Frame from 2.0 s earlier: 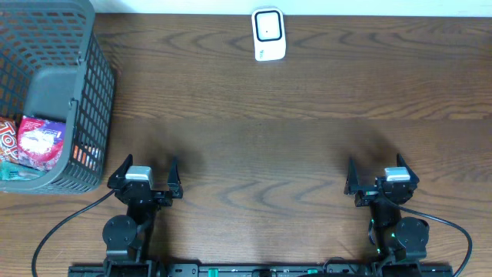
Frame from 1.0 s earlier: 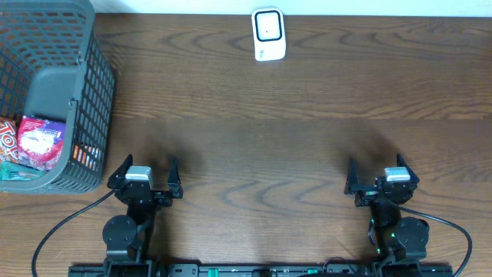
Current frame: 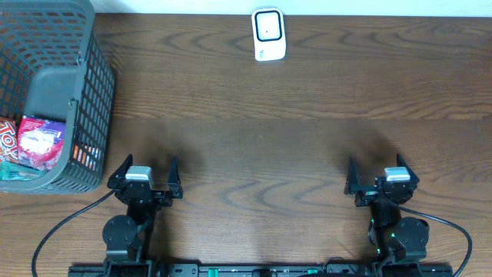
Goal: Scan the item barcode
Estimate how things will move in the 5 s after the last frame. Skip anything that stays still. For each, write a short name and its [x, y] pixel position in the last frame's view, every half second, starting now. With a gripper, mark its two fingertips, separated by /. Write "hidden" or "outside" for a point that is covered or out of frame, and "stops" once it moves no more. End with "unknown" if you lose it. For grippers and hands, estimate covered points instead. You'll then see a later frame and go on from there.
pink and purple pouch: [41, 143] [41, 143] [41, 143] [41, 143] [41, 143] [41, 143] [41, 143] [41, 143] [41, 143] [22, 99] [32, 33]
left gripper: [130, 155]/[175, 157] [155, 153]/[194, 163] [137, 136]/[182, 160] [64, 50]/[99, 69] [23, 40]/[52, 55] [4, 81]/[29, 92] [20, 103]/[44, 111] [37, 125]/[59, 129] [43, 131]/[59, 134] [15, 88]/[32, 95] [24, 33]/[42, 41]

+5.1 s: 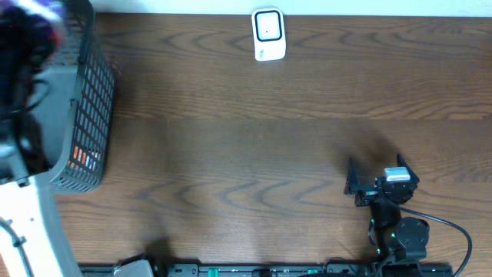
pink and purple pouch: [35, 18] [196, 49] [246, 92] [270, 121] stops
teal packet: hidden [29, 172] [29, 172] [29, 172] [29, 172] [29, 172] [29, 172] hidden hidden hidden [11, 89]
red-brown candy bar: hidden [15, 142] [15, 142] [15, 142] [18, 142] [29, 142] [29, 142] hidden [29, 142] stops
left gripper: [28, 22]/[46, 29] [186, 46]/[199, 57] [242, 78]/[253, 87] [237, 83]/[252, 94] [133, 41]/[150, 62] [7, 85]/[31, 96] [25, 123]/[46, 128] [37, 143]/[55, 145] [36, 155]/[52, 156] [25, 136]/[38, 138] [7, 97]/[18, 103]

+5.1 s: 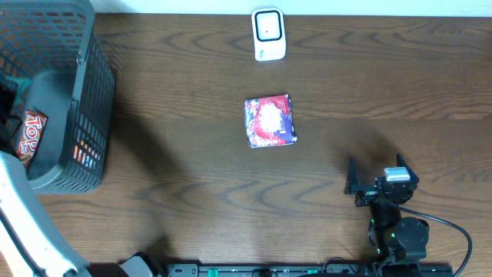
teal packet: [11, 89] [102, 35] [200, 73] [224, 99] [231, 116] [236, 130] stops
left gripper: [3, 89]/[14, 95] [96, 43]/[111, 51] [194, 71]/[203, 82] [219, 94]/[227, 103] [227, 110]/[235, 117] [231, 117]/[240, 124] [224, 80]/[232, 95] [192, 47]/[202, 68] [73, 42]/[89, 63] [0, 84]/[14, 96] [0, 102]/[10, 111]

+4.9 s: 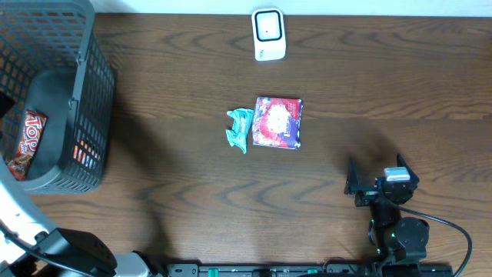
left gripper: [0, 100]/[9, 109] [0, 109]/[13, 117] [0, 125]/[17, 131] [0, 127]/[19, 133] [4, 131]/[24, 134] [10, 135]/[32, 134] [12, 136]/[35, 135] [16, 135]/[39, 136] [17, 136]/[40, 137] [19, 137]/[41, 139] [22, 138]/[41, 141]

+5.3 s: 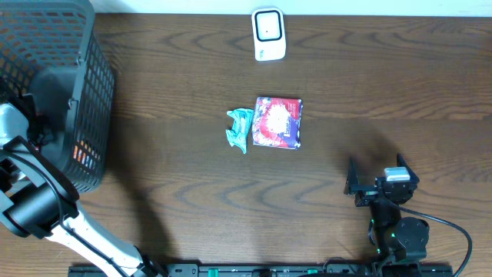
red-brown candy bar: [25, 145] hidden hidden hidden [211, 113] [215, 119] stops
left gripper: [23, 138]/[40, 142] [26, 90]/[40, 94] [53, 68]/[65, 71] [118, 85]/[129, 87] [182, 101]/[192, 104] [210, 115]/[222, 118] [210, 90]/[228, 94] [97, 38]/[120, 56] [42, 61]/[64, 76] [8, 104]/[29, 112] [31, 126]/[49, 127]

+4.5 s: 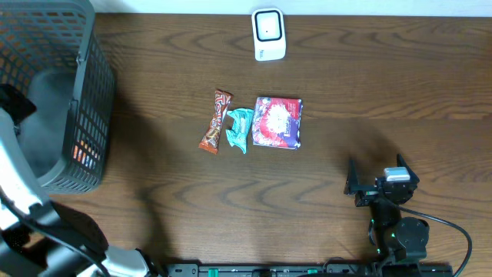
small orange and white packet: [85, 155] [85, 155] [85, 155] [85, 156] hidden hidden [2, 23] [157, 43] [198, 79] [201, 112] [199, 116]
left gripper: [8, 104]/[29, 112] [31, 126]/[49, 127] [49, 144]/[66, 142] [53, 149]/[70, 148] [48, 142]/[64, 142] [20, 110]/[35, 115] [2, 45]/[18, 45] [149, 40]/[167, 54] [191, 75]/[209, 86] [196, 110]/[213, 114] [191, 110]/[211, 116]

